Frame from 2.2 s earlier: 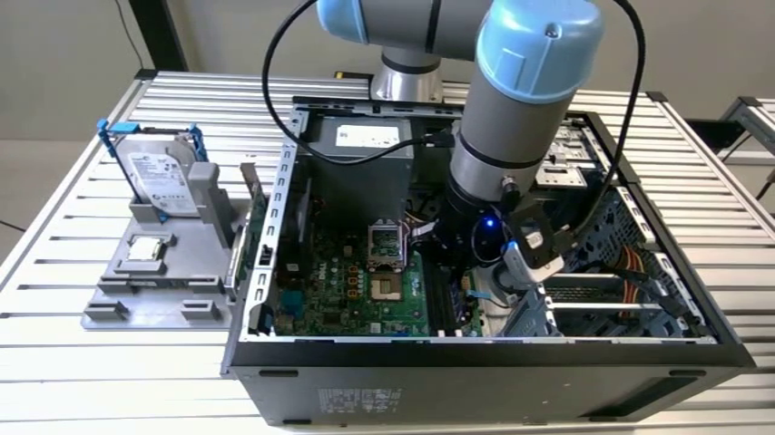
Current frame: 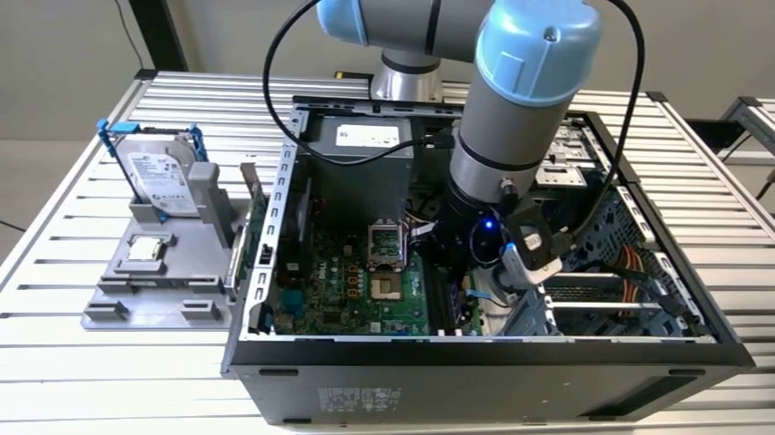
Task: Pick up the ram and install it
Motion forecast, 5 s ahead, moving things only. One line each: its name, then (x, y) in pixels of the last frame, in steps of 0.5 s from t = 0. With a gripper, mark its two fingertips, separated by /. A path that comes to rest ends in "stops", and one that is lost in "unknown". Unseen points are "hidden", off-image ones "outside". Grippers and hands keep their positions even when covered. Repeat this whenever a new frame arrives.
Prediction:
gripper: (488, 273)/(420, 272) (490, 268)/(422, 267) (493, 263)/(423, 261) (493, 262)/(424, 260) (456, 267)/(456, 267) stops

